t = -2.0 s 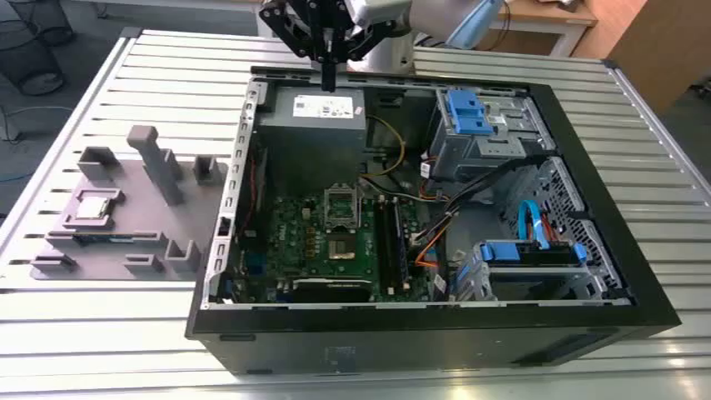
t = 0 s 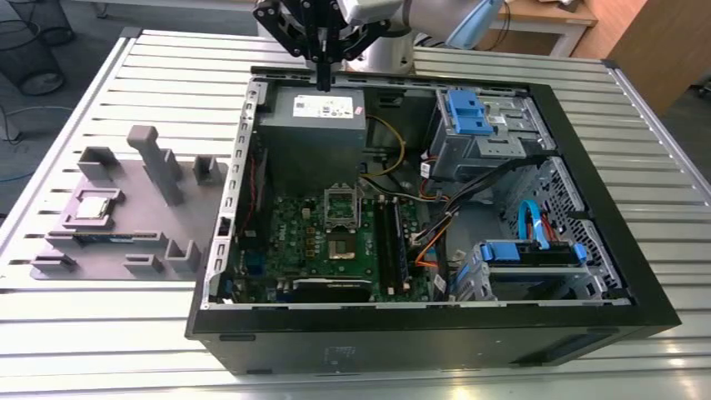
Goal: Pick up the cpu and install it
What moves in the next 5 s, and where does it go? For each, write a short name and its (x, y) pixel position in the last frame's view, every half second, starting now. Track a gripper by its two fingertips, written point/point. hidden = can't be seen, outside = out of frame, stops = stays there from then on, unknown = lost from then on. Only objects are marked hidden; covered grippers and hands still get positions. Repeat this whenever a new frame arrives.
gripper: (325, 98)/(324, 98) (324, 98)/(324, 98) (322, 98)/(322, 98) (319, 98)/(319, 98) (315, 98)/(315, 98) (311, 98)/(311, 98) (307, 98)/(307, 98) (302, 98)/(301, 98) (297, 98)/(296, 98) (292, 98)/(292, 98) (285, 98)/(285, 98)

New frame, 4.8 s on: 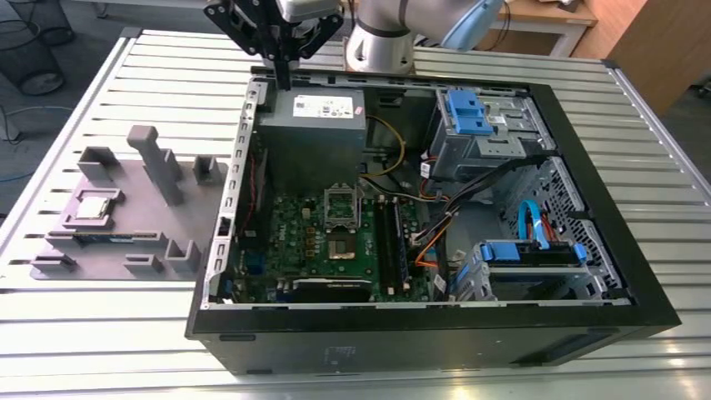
gripper: (288, 98)/(288, 98) (281, 98)/(281, 98) (275, 98)/(274, 98) (268, 99)/(268, 99) (266, 99)/(265, 99) (265, 99)/(265, 99) (264, 99)/(263, 99) (261, 99)/(261, 99) (259, 99)/(258, 99) stops

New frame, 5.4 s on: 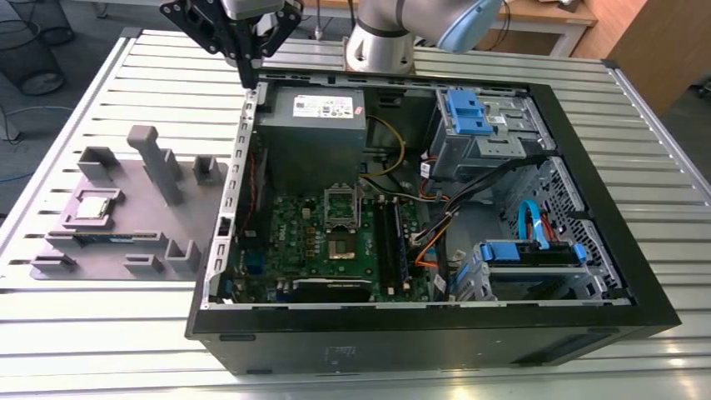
gripper: (254, 99)/(254, 99) (253, 99)/(252, 99) (250, 99)/(250, 99) (247, 99)/(247, 99) (244, 99)/(243, 99) (242, 99)/(241, 99) (241, 99)/(240, 99) (241, 99)/(240, 99) (237, 99)/(237, 99) (231, 99)/(230, 99) (215, 100)/(215, 100)

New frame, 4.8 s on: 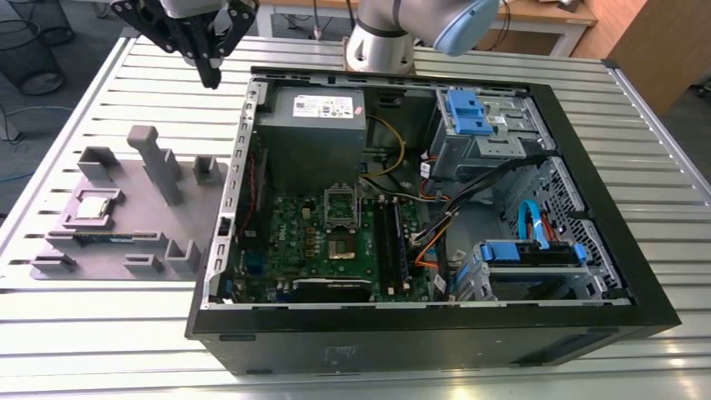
gripper: (226, 99)/(225, 99) (208, 100)/(207, 100) (200, 100)/(199, 100) (199, 100)/(199, 100) (198, 100)/(198, 100) (198, 100)/(198, 100) (195, 101)/(195, 101) (192, 101)/(191, 101) (189, 102)/(188, 102) (184, 102)/(184, 102) (179, 103)/(178, 103)

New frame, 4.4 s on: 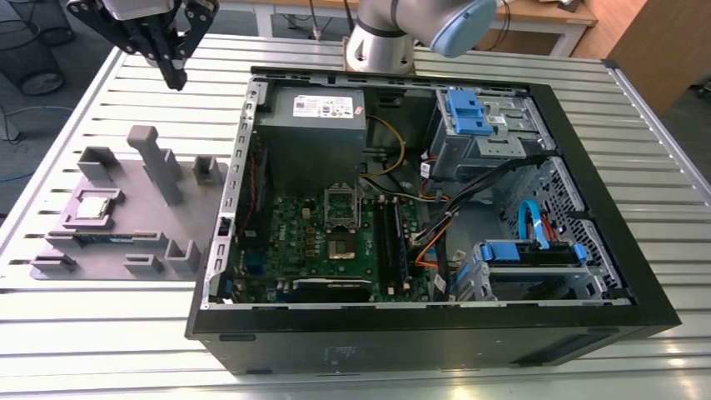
gripper: (185, 102)/(185, 102) (180, 103)/(179, 103) (175, 104)/(175, 104) (171, 105)/(170, 105) (166, 106)/(166, 106) (160, 108)/(159, 108) (153, 109)/(152, 109) (146, 111)/(145, 111) (139, 112)/(139, 112) (135, 113)/(134, 113) (131, 114)/(130, 114)

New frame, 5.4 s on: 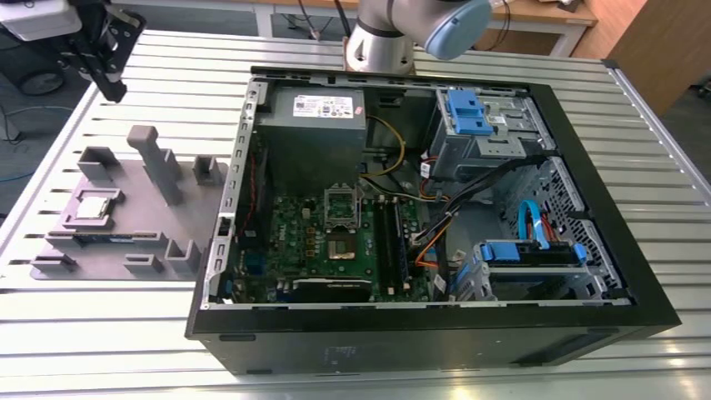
gripper: (128, 116)/(127, 116) (124, 118)/(123, 118) (119, 120)/(119, 120) (116, 122)/(116, 122) (113, 125)/(113, 125) (109, 128)/(108, 128) (105, 130)/(105, 130) stops

